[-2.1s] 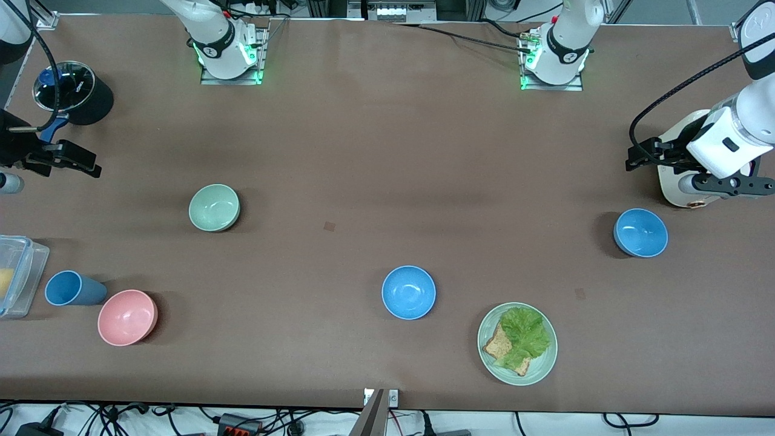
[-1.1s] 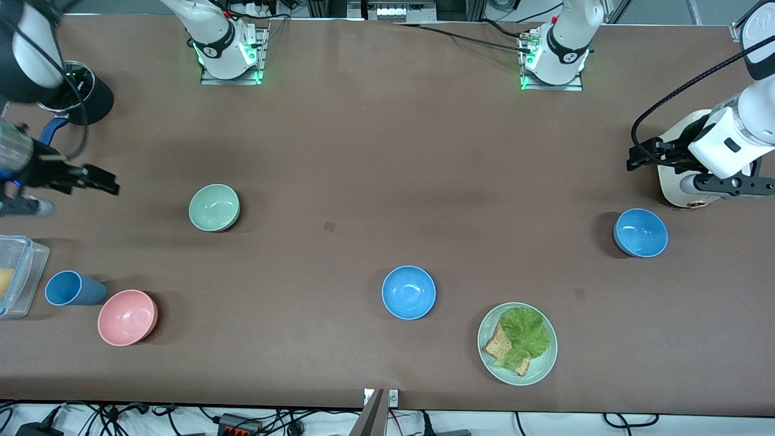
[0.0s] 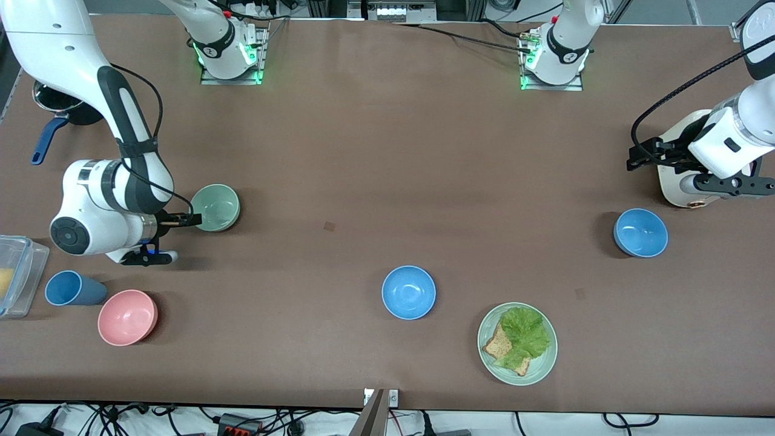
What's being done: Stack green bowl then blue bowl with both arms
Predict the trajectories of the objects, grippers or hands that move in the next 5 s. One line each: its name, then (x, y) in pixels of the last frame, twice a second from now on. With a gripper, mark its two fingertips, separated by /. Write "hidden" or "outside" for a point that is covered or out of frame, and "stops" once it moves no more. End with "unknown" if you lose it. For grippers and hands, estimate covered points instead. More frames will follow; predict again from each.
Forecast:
green bowl: (214, 207) (214, 207) (231, 212) (306, 202) (364, 192) (381, 191) stops
robot's left gripper: (629, 167)/(673, 170) (629, 167)/(673, 170) (629, 167)/(673, 170) (629, 167)/(673, 170) (632, 169)/(675, 171) (644, 186)/(687, 189) (649, 214)/(689, 217) (656, 225)/(692, 228) (653, 234)/(687, 238) (650, 237)/(681, 242) (648, 240)/(672, 244)
robot's right gripper: (167, 217)/(198, 217) (184, 214)/(201, 213) (208, 213)/(209, 213) (279, 211)/(280, 211) (346, 192)/(347, 192) (357, 191)/(360, 191) (346, 200)/(372, 200) (255, 221)/(293, 229) (190, 224)/(227, 237) (80, 223)/(122, 229) (42, 204)/(88, 207)

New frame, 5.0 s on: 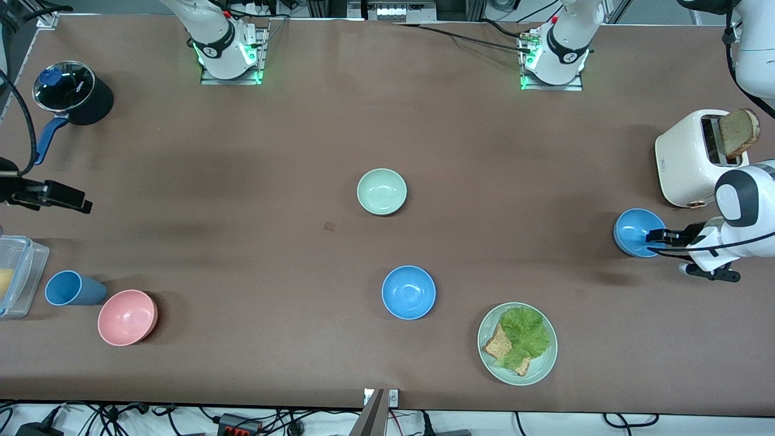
blue bowl: (641, 233) (641, 233) (641, 234) (640, 235) (636, 231) (619, 226) (578, 220) (518, 214) (450, 207) (403, 197) (388, 190)
robot's left gripper: (648, 239)/(673, 244) (652, 240)/(666, 243) (657, 241)/(665, 242) (662, 242)/(663, 243) (654, 238)/(656, 238) (644, 230)/(646, 230) (603, 224)/(604, 225) (545, 212)/(546, 213) (461, 203)/(463, 202) (419, 187)/(421, 186) (406, 179)/(408, 178)
robot's right gripper: (43, 205)/(88, 208) (36, 196)/(82, 199) (46, 187)/(91, 190) (57, 174)/(102, 176) (60, 172)/(106, 173) stops

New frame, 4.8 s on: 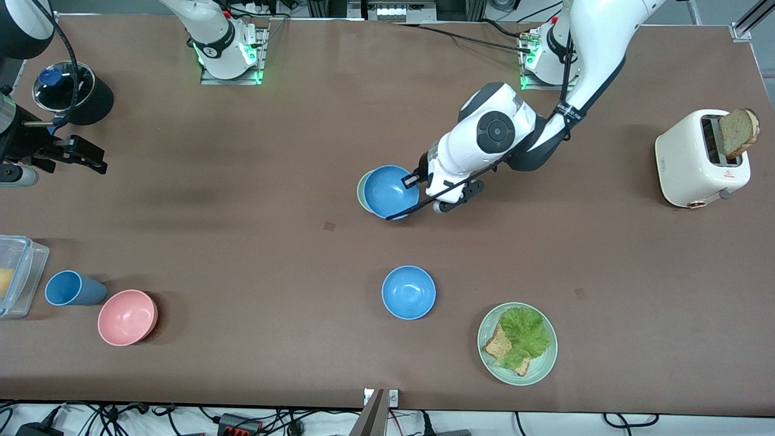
robot's left gripper: (409, 181)/(411, 180) (404, 178)/(406, 178) (403, 179)/(405, 179) (399, 178)/(403, 176) (407, 189)/(414, 184) (451, 205)/(461, 200) (532, 221)/(549, 218) (605, 225)/(628, 227) (633, 208)/(673, 210) (626, 202)/(673, 206) (615, 198)/(659, 198)

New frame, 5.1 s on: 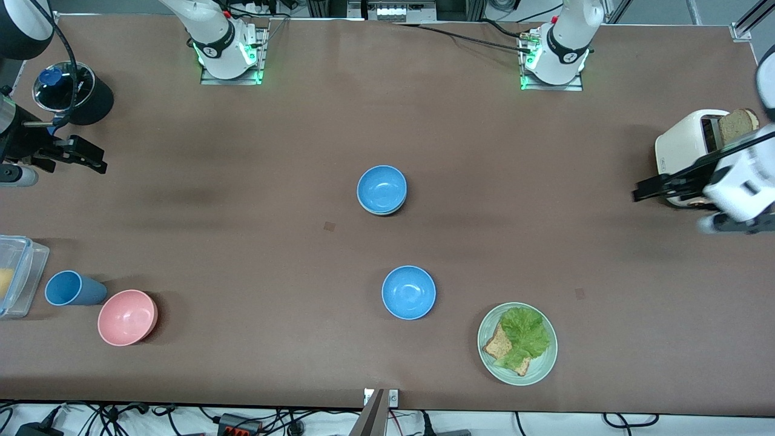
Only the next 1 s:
robot's left gripper: (635, 197)/(677, 197) (649, 179)/(696, 179) (649, 179)/(697, 179)

